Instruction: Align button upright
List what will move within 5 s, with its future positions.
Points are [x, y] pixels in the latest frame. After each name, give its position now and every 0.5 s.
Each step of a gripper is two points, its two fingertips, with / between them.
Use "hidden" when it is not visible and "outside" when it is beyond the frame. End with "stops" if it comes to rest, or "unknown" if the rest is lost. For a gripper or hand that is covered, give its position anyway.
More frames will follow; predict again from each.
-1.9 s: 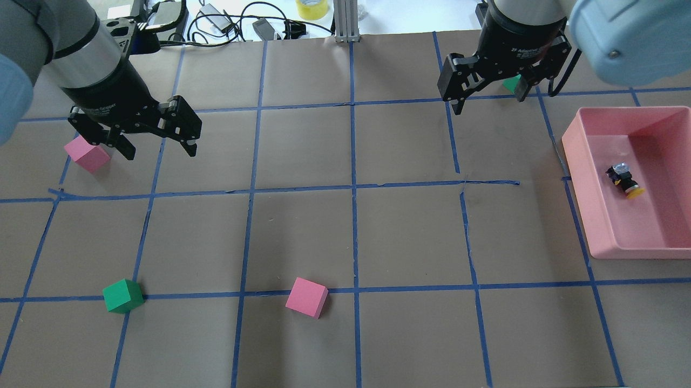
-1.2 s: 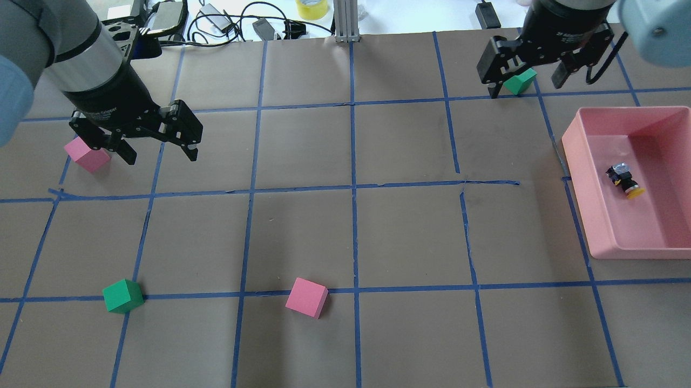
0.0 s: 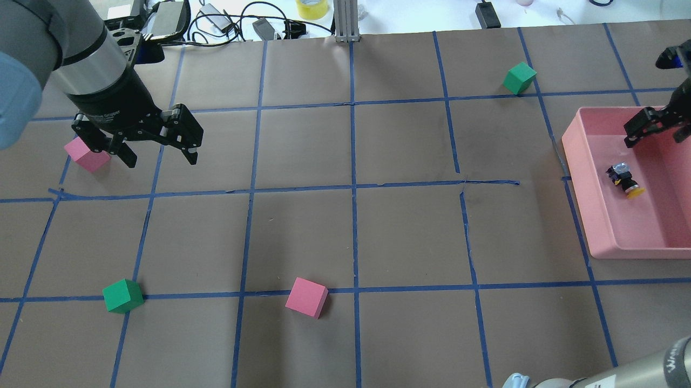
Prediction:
black push button with yellow cap: [624, 180] [624, 180] [624, 180] [624, 180] [624, 180] [624, 180] [623, 181] [622, 181] [634, 165] [631, 135] [534, 101]
robot's right gripper: [630, 143]/[675, 139] [623, 158]/[666, 154] [615, 165]/[656, 161] [610, 170]/[650, 166] [609, 174]/[645, 166] [605, 178]/[640, 169] [602, 181]/[635, 173] [609, 182]/[626, 178] [622, 168]/[639, 163] [632, 130]/[651, 124] [533, 94]/[554, 89]

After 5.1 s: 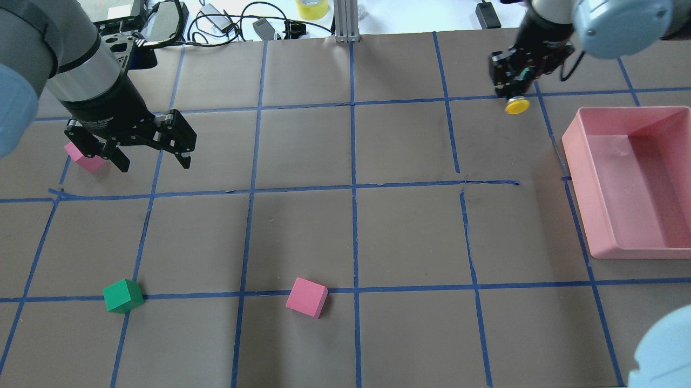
black push button with yellow cap: [514, 94] [390, 128] [350, 163] [348, 169] [347, 175] stops
robot's left gripper: [130, 168]/[186, 165] [124, 165]/[181, 160] [112, 164]/[168, 157] [113, 167]/[169, 160] [116, 169]/[172, 161] [120, 170]/[174, 163] [151, 157]/[199, 148] [186, 153]/[231, 146] [234, 154]/[277, 150] [282, 162]/[321, 157] [310, 176]/[348, 171]
robot's right gripper: [501, 94]/[522, 90] [371, 128]/[392, 127] [340, 161]/[358, 159] [335, 169]/[352, 167] [336, 173]/[354, 170] [356, 135]/[395, 127] [446, 92]/[494, 84] [462, 98]/[519, 88] [457, 91]/[513, 80] [457, 91]/[512, 81] [459, 97]/[514, 87]

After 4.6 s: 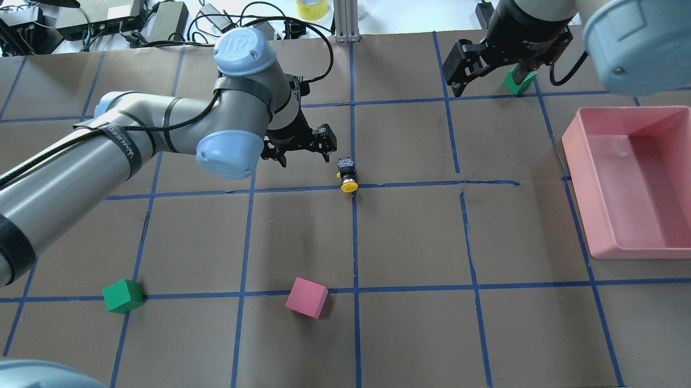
robot's left gripper: [285, 164]/[325, 159] [312, 177]/[349, 172] [322, 183]/[357, 177] [335, 192]/[364, 187] [342, 195]/[358, 192] [329, 191]/[345, 184] [354, 182]/[364, 167] [369, 185]/[375, 168] [363, 191]/[367, 173] stops
robot's right gripper: [457, 91]/[512, 81] [459, 99]/[514, 88] [460, 107]/[515, 96] [458, 108]/[513, 97] [458, 108]/[512, 98] [457, 110]/[511, 100] [457, 110]/[511, 100] [456, 112]/[509, 102] [457, 118]/[510, 108] stops

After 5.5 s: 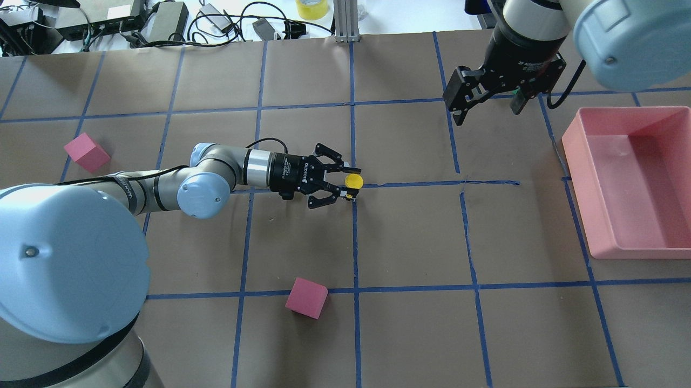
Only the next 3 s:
robot's left gripper: [359, 190]/[360, 173] [358, 193]/[360, 173] [341, 193]/[346, 159] [294, 149]/[302, 108] [237, 124]/[261, 87] [161, 127]/[206, 114] [121, 129]/[177, 122]

